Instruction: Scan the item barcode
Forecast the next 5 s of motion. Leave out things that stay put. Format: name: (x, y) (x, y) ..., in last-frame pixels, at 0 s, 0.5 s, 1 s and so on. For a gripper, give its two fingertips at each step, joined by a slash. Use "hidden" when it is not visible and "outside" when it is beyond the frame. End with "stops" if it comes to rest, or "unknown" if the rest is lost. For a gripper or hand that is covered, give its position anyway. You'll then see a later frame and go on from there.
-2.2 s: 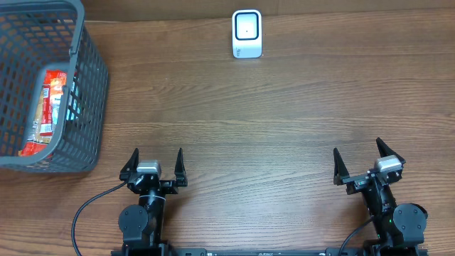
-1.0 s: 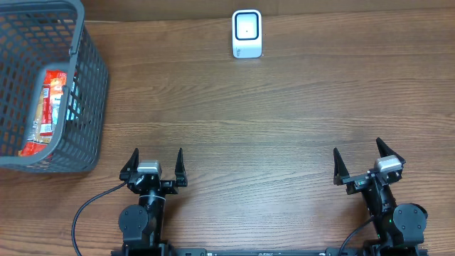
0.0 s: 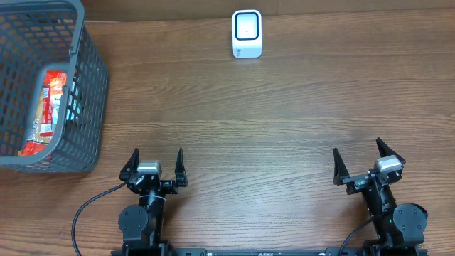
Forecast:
robot's left gripper: (140, 150)/(178, 151) (140, 150)/(178, 151) (140, 150)/(178, 151) (141, 151)/(177, 150) (145, 159)/(180, 157) (138, 156)/(176, 155) (161, 132)/(195, 132) (182, 125)/(209, 122) (159, 92)/(193, 89) (117, 59)/(159, 51) (17, 62)/(62, 43)

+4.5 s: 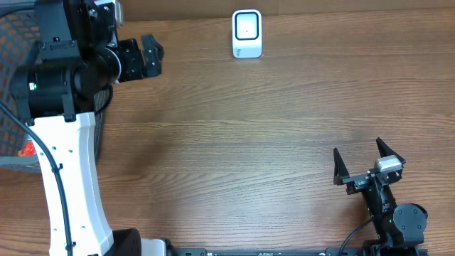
teal and orange snack packet: hidden hidden (63, 100) (63, 100) (63, 100) (63, 100) (62, 98) (24, 64) (29, 43) (121, 46) (219, 73)
small jar with green lid: hidden hidden hidden hidden hidden hidden hidden (36, 68) (53, 49) (136, 57) (224, 91)
robot's left gripper: (113, 58)/(156, 50) (12, 65)/(56, 45) (5, 100)/(41, 81) (44, 101)/(73, 88) (61, 103)/(88, 92) (61, 109)/(89, 98) (70, 111)/(85, 104) (27, 77)/(46, 69) (4, 43)/(28, 32) (115, 54)/(140, 52) (224, 76)/(238, 87)

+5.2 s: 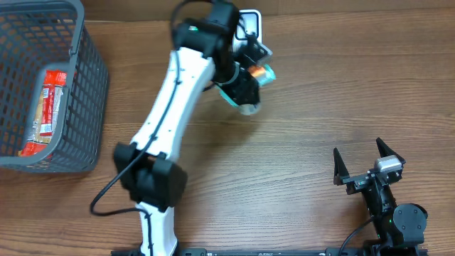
teal and orange snack packet: (247, 85) (283, 101) (301, 119) (308, 137) (310, 142) (309, 140) stops
small jar with green lid: (248, 103) (279, 118) (294, 132) (299, 148) (303, 151) stops
robot's left gripper: (242, 87)/(255, 99) (278, 102)/(288, 115) (291, 116)/(301, 129) (300, 135)/(309, 149) (296, 132)/(313, 159) (297, 124)/(315, 152) (299, 101)/(319, 131) (193, 46)/(227, 64) (34, 51)/(77, 45) outside/(38, 70) (19, 103)/(54, 96)

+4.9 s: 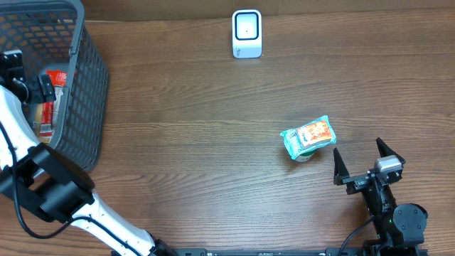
spaghetti pack with orange ends: (45, 114) (45, 114) (47, 114) (49, 112) (69, 92) (89, 71) (161, 101) (231, 139) (239, 147) stops
slim red sachet: (47, 110) (47, 110) (48, 109) (46, 107) (63, 86) (80, 64) (156, 94) (230, 130) (245, 139) (261, 142) (269, 142)
robot's left gripper: (15, 98)/(51, 91) (31, 114)/(63, 108) (48, 113)/(64, 109) (52, 109)/(58, 107) outside/(2, 38) (66, 48)/(72, 46) (195, 89)/(200, 88) (229, 133)/(233, 132) (227, 139)/(252, 133) (231, 128)/(251, 128) (231, 130)/(233, 130)

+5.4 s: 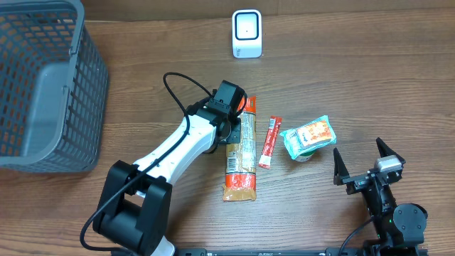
robot's left gripper: (224, 135)/(225, 135) (209, 130)/(218, 129) (168, 126)/(199, 116) stops
robot's right gripper: (336, 150)/(376, 139) (336, 150)/(376, 139) (336, 150)/(376, 139) (336, 150)/(376, 139) (336, 150)/(376, 139) (336, 150)/(376, 139) (336, 150)/(376, 139) (336, 150)/(376, 139) (337, 149)/(372, 142) (372, 135)/(414, 135) (339, 120)/(353, 121)

